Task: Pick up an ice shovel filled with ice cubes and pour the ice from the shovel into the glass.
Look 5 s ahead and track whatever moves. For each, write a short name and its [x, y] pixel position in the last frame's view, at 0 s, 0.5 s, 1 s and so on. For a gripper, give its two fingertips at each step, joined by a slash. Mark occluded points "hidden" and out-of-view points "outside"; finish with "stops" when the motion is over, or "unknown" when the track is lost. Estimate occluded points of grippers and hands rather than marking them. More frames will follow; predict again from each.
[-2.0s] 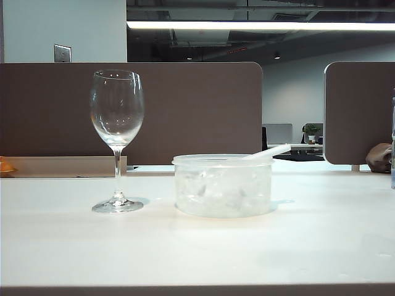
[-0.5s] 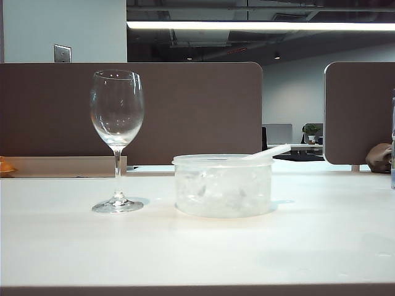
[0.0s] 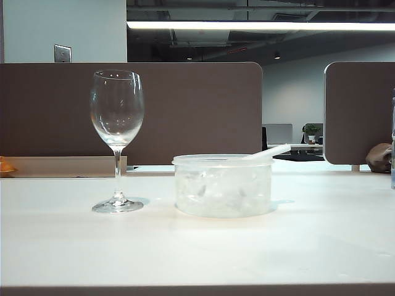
robot's left gripper: outside outside outside outside outside [2, 121]/[2, 121] stops

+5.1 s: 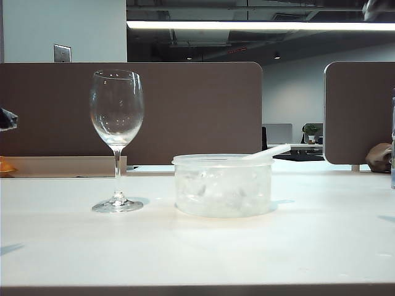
translucent plastic ice shovel: [241, 168] [241, 168] [241, 168] [241, 168] [241, 168] [241, 168] [241, 168] [239, 166] [238, 163] [238, 149] [234, 130]
clear ice cubes: [217, 176] [217, 176] [217, 176] [217, 176] [217, 176] [217, 176] [217, 176] [216, 175] [216, 172] [216, 156] [213, 135]
robot's right gripper: [364, 12]/[366, 14] [316, 68]/[321, 74] [304, 112]/[308, 120] [295, 117]/[302, 135] [291, 128]/[300, 151] [276, 136]/[286, 159] [274, 139]/[281, 157] [273, 146]/[277, 154] [276, 141]/[277, 145] [276, 134]/[277, 138] [280, 116]/[280, 120]

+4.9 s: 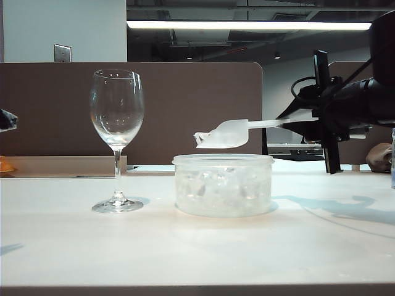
translucent plastic ice shovel: [234, 133] [231, 107] [214, 75] [190, 48] [172, 35] [163, 45] [155, 54] [153, 55] [156, 54] [160, 43] [187, 52]
clear ice cubes: [212, 138] [211, 112] [195, 79] [170, 51] [151, 38] [142, 50] [131, 61] [122, 73] [115, 94] [115, 116] [115, 128]
robot's right gripper: [278, 121]/[278, 125] [280, 101]/[280, 105] [256, 67]/[256, 71] [234, 42]/[234, 46] [217, 28]/[217, 33] [211, 33]/[211, 37] [194, 31]/[194, 35] [192, 38]/[193, 42] [191, 31]/[192, 35] [189, 29]/[190, 33] [221, 12]/[222, 16]

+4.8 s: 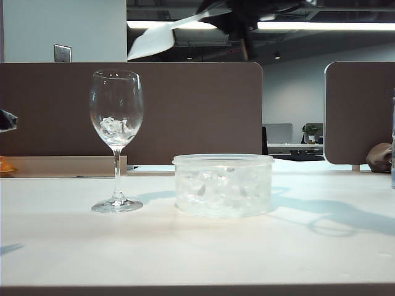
translucent plastic ice shovel: [162, 38] [213, 68] [240, 130] [235, 164] [233, 174] stops
robot's right gripper: [201, 15]/[202, 19] [244, 36]/[246, 40] [266, 110]/[268, 114] [270, 134]/[274, 141] [290, 112]/[306, 138] [325, 85]/[327, 88] [385, 57]/[387, 58] outside outside outside outside

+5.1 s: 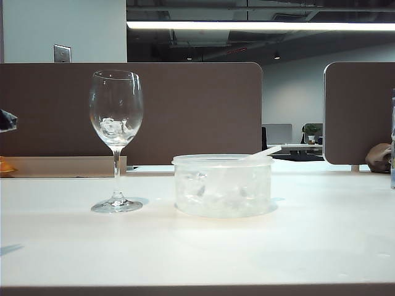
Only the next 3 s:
robot's left gripper: [2, 122]/[2, 122] [2, 122]/[2, 122] outside outside outside outside outside

